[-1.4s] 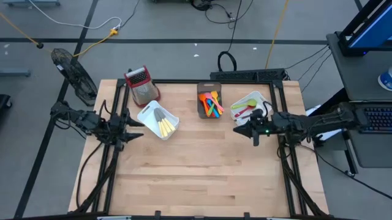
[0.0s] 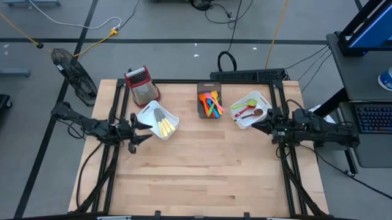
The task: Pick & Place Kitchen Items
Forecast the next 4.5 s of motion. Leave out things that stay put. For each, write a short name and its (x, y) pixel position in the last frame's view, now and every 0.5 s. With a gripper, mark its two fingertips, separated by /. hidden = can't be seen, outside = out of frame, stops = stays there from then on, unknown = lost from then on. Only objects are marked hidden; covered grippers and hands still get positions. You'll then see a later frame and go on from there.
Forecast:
robot's left gripper: (153, 128)/(153, 136) (152, 123)/(153, 131) (152, 123)/(153, 130) (151, 119)/(153, 127) stops
robot's right gripper: (252, 125)/(252, 125) (248, 127)/(248, 127) (244, 130)/(244, 130) (244, 130)/(244, 130) (246, 126)/(246, 126) stops

